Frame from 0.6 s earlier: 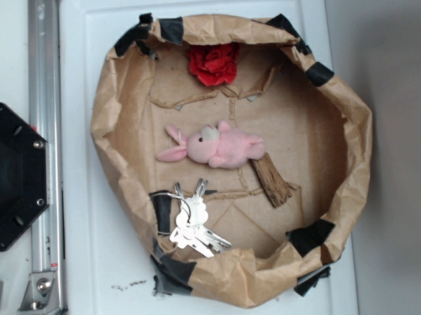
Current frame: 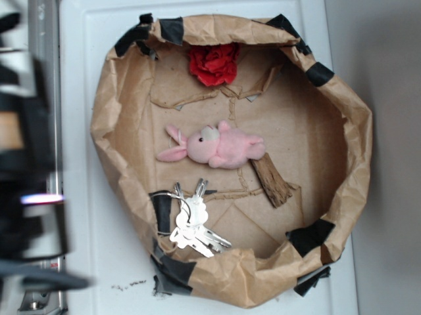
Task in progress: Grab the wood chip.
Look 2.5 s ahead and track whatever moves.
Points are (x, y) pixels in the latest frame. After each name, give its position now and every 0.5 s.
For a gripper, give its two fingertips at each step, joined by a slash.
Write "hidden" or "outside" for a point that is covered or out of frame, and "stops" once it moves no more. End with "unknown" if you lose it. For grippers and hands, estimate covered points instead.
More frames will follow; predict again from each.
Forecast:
pink plush bunny: (214, 146) hidden hidden (214, 146) hidden (196, 123)
black robot gripper: outside outside (234, 115)/(227, 181) (250, 128)/(242, 188) (259, 156)/(253, 194) (254, 133)/(250, 153)

